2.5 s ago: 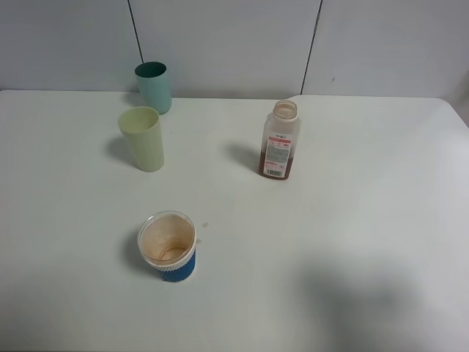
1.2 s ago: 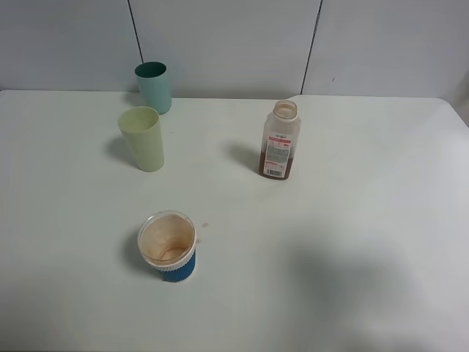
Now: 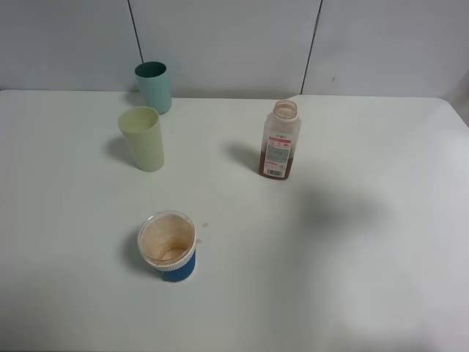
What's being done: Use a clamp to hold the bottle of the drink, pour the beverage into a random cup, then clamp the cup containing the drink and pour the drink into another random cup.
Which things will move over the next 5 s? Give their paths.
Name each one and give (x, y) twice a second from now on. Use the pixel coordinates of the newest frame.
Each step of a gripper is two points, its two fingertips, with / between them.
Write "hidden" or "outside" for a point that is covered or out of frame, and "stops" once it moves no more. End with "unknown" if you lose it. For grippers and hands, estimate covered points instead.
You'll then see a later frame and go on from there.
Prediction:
black robot gripper: outside outside (413, 134)/(443, 111) (386, 145)/(419, 126) (375, 149)/(414, 117) (364, 154)/(404, 113) (352, 154)/(388, 115) (332, 156)/(368, 119) (323, 159)/(359, 121) (316, 161)/(352, 123) (301, 168)/(335, 128)

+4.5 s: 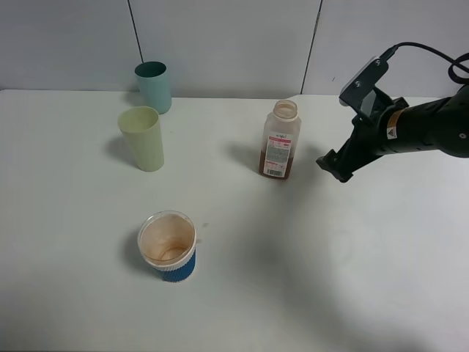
clear drink bottle with label: (279, 142) (279, 142) (279, 142) (279, 142) (279, 142) (279, 142) (279, 142) (279, 142) (278, 141) (275, 139) (278, 132)
black robot gripper: (317, 161)/(353, 122) (302, 167)/(336, 127) (293, 174)/(325, 134) (284, 180)/(316, 141) (279, 182)/(308, 143) (274, 183)/(301, 143) (268, 180)/(293, 141) (261, 172)/(285, 137) (259, 167)/(281, 139) (261, 163)/(277, 143) (263, 155)/(280, 137)

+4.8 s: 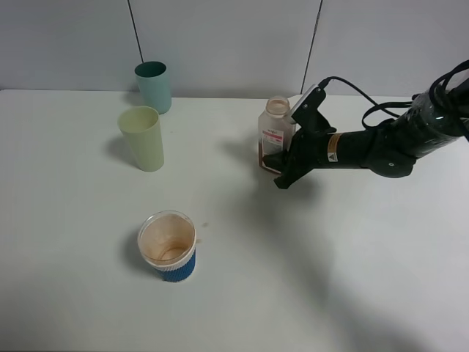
clear drink bottle with label: (276, 136) (281, 123) (281, 114) (271, 96) (253, 69) (237, 49) (227, 47) (213, 38) (199, 44) (191, 38) (188, 38)
black robot gripper: (262, 159)/(278, 142) (266, 146)/(283, 129) (266, 137)/(283, 120) (255, 121)/(273, 104) (240, 97)/(257, 80) (226, 79)/(243, 62) (219, 75)/(236, 58) (209, 64)/(224, 48) (197, 66)/(213, 51) (189, 58)/(206, 43) (187, 57)/(204, 42)

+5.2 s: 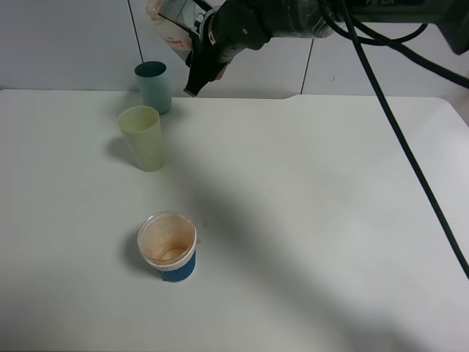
clear drink bottle with label: (187, 40) (184, 52) (180, 54) (174, 52) (160, 60) (169, 70) (167, 66) (171, 76) (167, 80) (170, 79) (163, 80)
black robot gripper: (188, 59)/(204, 43) (187, 71)/(202, 54) (184, 73)/(198, 55) (179, 71)/(192, 52) (167, 78)/(177, 54) (178, 87)/(183, 61) (176, 83)/(180, 56) (181, 91)/(182, 63) (177, 93)/(176, 65) (182, 92)/(178, 63) (176, 92)/(171, 64)

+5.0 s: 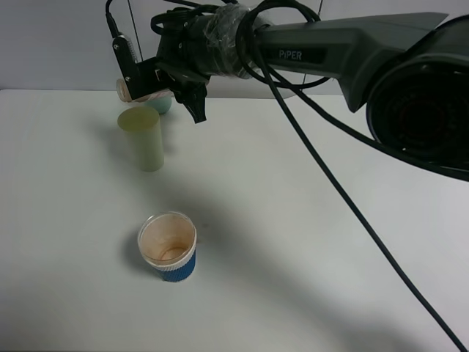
black robot gripper: (176, 92)/(171, 64) (179, 92)/(173, 64) (180, 90)/(173, 63) (181, 90)/(173, 62) (181, 89)/(173, 62) (181, 89)/(173, 62) (181, 89)/(171, 62) (180, 89)/(170, 62) (182, 87)/(171, 61) stops

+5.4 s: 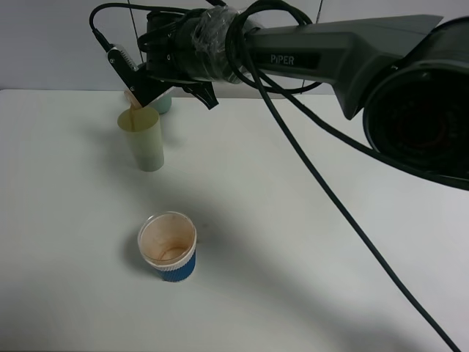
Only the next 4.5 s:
clear drink bottle with label: (165, 74) (164, 73) (162, 73) (160, 73) (155, 75) (156, 77) (159, 76) (156, 73) (152, 69) (150, 66)
black robot gripper: (180, 84)/(166, 58) (180, 83)/(165, 57) (178, 82)/(163, 57) (176, 81)/(160, 57) (172, 82)/(154, 59) (173, 84)/(153, 61) (176, 82)/(156, 60) (173, 77)/(150, 57) (170, 71)/(144, 55) (168, 65)/(141, 52)

